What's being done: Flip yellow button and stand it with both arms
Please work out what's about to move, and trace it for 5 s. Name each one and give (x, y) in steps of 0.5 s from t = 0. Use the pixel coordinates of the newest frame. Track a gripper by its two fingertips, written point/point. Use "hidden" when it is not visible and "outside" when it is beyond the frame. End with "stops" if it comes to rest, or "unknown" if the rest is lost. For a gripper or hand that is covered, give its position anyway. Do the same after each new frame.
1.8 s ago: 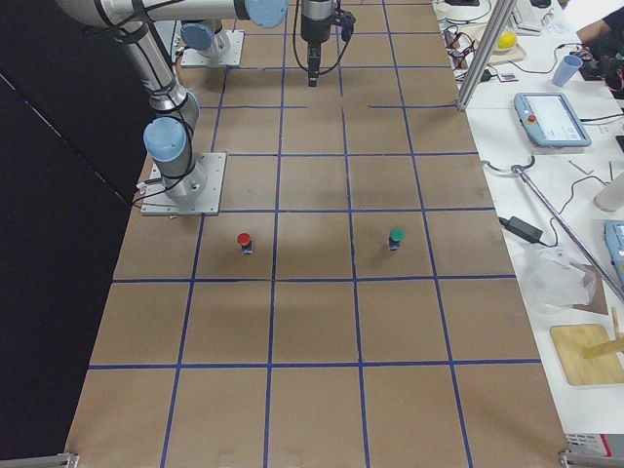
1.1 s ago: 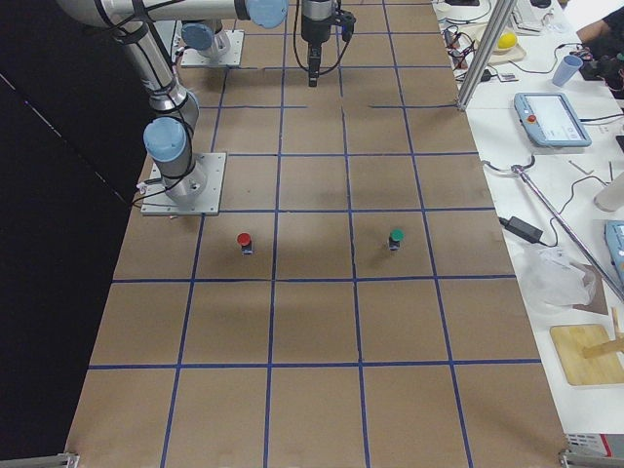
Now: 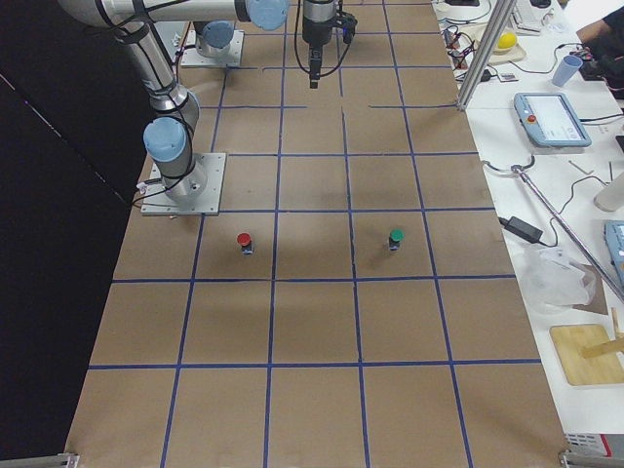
robot's left gripper: outside outside outside/(324, 7) (326, 6)/(320, 14) (327, 5)/(321, 14) (327, 7)/(320, 16) (326, 9)/(320, 16) (326, 9)/(322, 13) (326, 4)/(322, 7) (325, 17)/(322, 18) (328, 26)/(327, 21)
robot's right gripper: (315, 70)/(314, 89) (308, 77)/(307, 95) (304, 78)/(303, 97) (305, 82)/(304, 101) (310, 78)/(309, 97) (309, 74)/(308, 93) (311, 75)/(309, 95) (311, 76)/(309, 96) (314, 76)/(310, 96) (335, 54)/(319, 74) (354, 34)/(330, 51)

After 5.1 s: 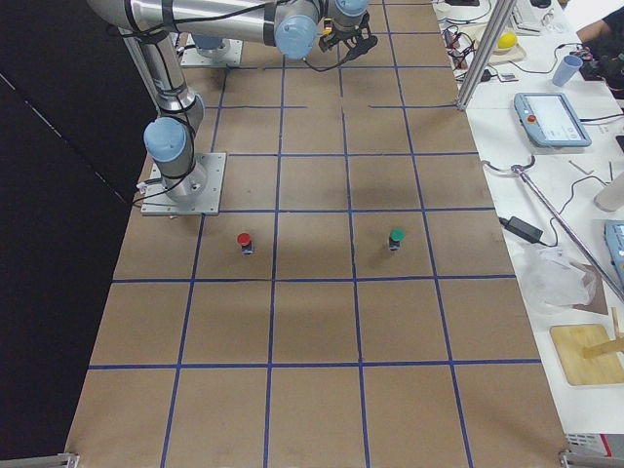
yellow push button: (327, 31) hidden hidden hidden hidden hidden hidden hidden hidden hidden (339, 127)
robot's left gripper: (329, 25)/(329, 19) (331, 20)/(333, 10) (332, 16)/(335, 5) (332, 14)/(335, 3) (333, 12)/(336, 1) (333, 12)/(336, 1) (333, 12)/(336, 1) (333, 13)/(336, 2) (330, 17)/outside (330, 23)/(336, 6) (329, 20)/(332, 16)
robot's right gripper: (355, 32)/(330, 49) (351, 29)/(325, 43) (350, 19)/(324, 33) (347, 13)/(322, 27) (347, 14)/(322, 28) (348, 10)/(323, 23) (342, 13)/(328, 20) (341, 12)/(330, 18) (347, 18)/(336, 23) (354, 54)/(344, 61) (347, 109)/(337, 117)

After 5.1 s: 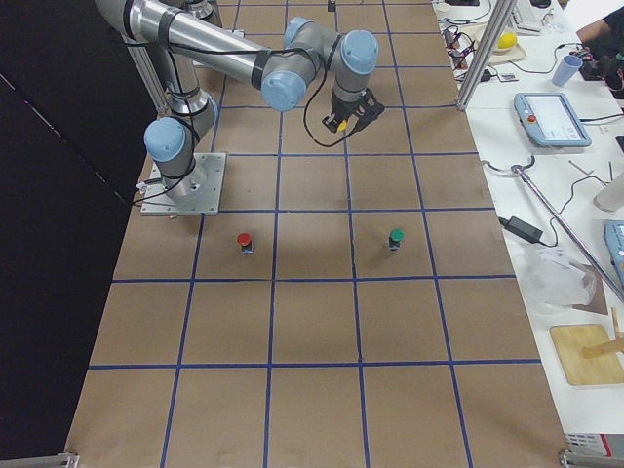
yellow push button: (339, 127) (334, 181) (330, 221) (327, 228) (325, 234) (323, 237) stops
robot's left gripper: (331, 16)/(332, 15) outside/(332, 7) outside/(329, 3) outside/(329, 0) stops
robot's right gripper: (344, 121)/(334, 129) (334, 189)/(324, 195) (334, 224)/(323, 228) (333, 234)/(321, 237) (331, 240)/(320, 243) (327, 241)/(317, 244) (328, 241)/(316, 245) (335, 236)/(311, 243) (346, 220)/(323, 231) (356, 155)/(339, 172) (338, 83)/(329, 101)

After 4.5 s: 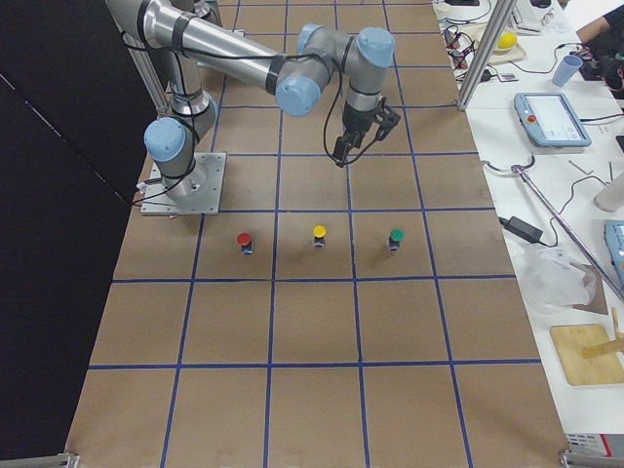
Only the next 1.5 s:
robot's right gripper: (355, 150)/(339, 167) (336, 80)/(328, 98) (325, 69)/(319, 87) (324, 69)/(320, 88)

